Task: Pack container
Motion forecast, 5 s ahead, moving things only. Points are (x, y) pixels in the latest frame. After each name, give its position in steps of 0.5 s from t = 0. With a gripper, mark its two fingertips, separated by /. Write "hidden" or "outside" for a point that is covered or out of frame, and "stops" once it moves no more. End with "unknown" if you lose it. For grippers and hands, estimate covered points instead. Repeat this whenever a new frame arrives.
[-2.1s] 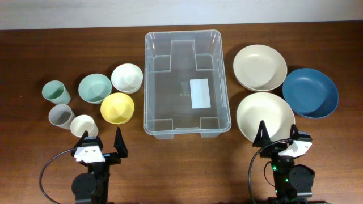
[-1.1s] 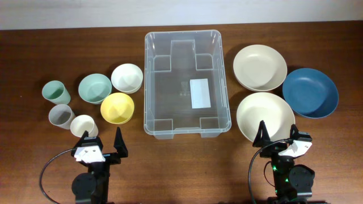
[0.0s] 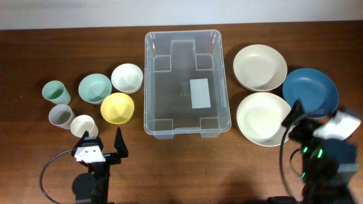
cream plate: (265, 119) (265, 119) (265, 119) (265, 119) (265, 119) (265, 119) (265, 119) (264, 121) (259, 124) stops
robot's right gripper: (297, 102)/(329, 116) (285, 33)/(318, 44) (334, 61)/outside (339, 94)/outside (317, 103)/(335, 119) (314, 109)/(324, 119) (320, 110)/(330, 119) (324, 115)/(324, 115) (356, 90)/(356, 90) (358, 75)/outside (322, 96)/(343, 109)

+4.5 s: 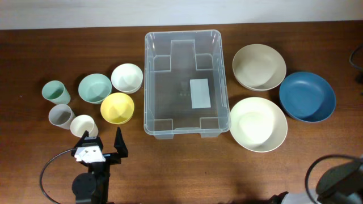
dark blue plate: (307, 97) (307, 97) (306, 97) (313, 101) (310, 82) (297, 46) (216, 33) (189, 54) (181, 57) (182, 68) (182, 79)
robot's right gripper: (362, 74)/outside (324, 95)/(347, 108) (321, 104)/(326, 107) (332, 114)/(332, 114) (357, 92)/(357, 92) (313, 47)/(313, 47) (243, 24)/(243, 24) (209, 44)/(209, 44) (204, 46)/(204, 46) (199, 44)/(207, 41) (231, 16)/(242, 14)

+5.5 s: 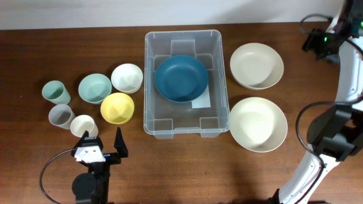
beige plate: (257, 66) (257, 66) (257, 66) (258, 66) (243, 65) (217, 65) (192, 64) (183, 70) (180, 77) stops
robot's right gripper: (301, 49)/(320, 57) (273, 76)/(290, 83) (273, 76)/(279, 79) (274, 77)/(274, 77) (299, 32)/(299, 32) (221, 32)/(221, 32) (206, 46)/(206, 46) (203, 50)/(203, 50) (198, 49)/(218, 40) (287, 61)/(312, 64) (262, 106)/(281, 108)

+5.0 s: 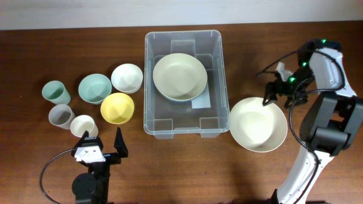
dark blue plate: (181, 79) (179, 78) (178, 78) (178, 78) (178, 78) (178, 78) (178, 78) (178, 78) (178, 78) (184, 79) (188, 80)
beige plate: (180, 77) (179, 77) (178, 76) (178, 76) (178, 76) (178, 76) (178, 76) (178, 76) (178, 76) (184, 77) (188, 78)
cream plate: (259, 125) (252, 116) (243, 92) (229, 38) (184, 50) (172, 65) (178, 73) (179, 75) (179, 75) (184, 76) (188, 76)
clear plastic bin: (186, 84) (182, 84) (179, 84) (179, 84) (179, 84) (179, 84) (179, 84) (179, 84) (179, 84) (186, 85) (192, 86)
robot's right gripper: (263, 105)/(283, 107) (264, 112)/(266, 112) (286, 107)/(286, 107) (289, 16)/(289, 16) (195, 46)/(195, 46) (190, 54)/(205, 49) (198, 45)/(209, 43) (203, 50)/(203, 50) (206, 78)/(206, 78) (218, 75)/(218, 75) (208, 53)/(208, 53)

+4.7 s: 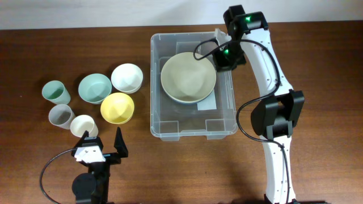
robot's right gripper: (217, 69)/(217, 69) (203, 53)/(203, 53) (186, 70)/(186, 70) (187, 69)/(187, 69) (187, 65)/(187, 65) (198, 70)/(198, 70) (185, 85)/(185, 85) (224, 55)/(224, 55) (251, 89)/(251, 89) (212, 105)/(212, 105) (206, 108)/(206, 108)

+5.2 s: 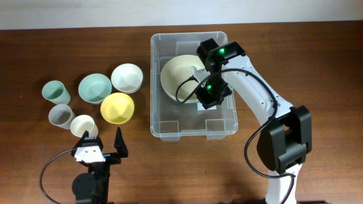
robot's left gripper: (88, 131)/(118, 128) (88, 131)/(118, 128) (88, 131)/(118, 128) (88, 131)/(118, 128) (88, 131)/(118, 128) (88, 131)/(118, 128) (88, 131)/(118, 128) (85, 130)/(116, 126) (31, 123)/(68, 107) (60, 80)/(91, 66) (67, 139)/(83, 111)
robot's right gripper: (205, 108)/(205, 108) (205, 111)/(205, 111) (203, 102)/(203, 102) (204, 100)/(204, 100) (239, 39)/(241, 39) (330, 40)/(361, 52) stops

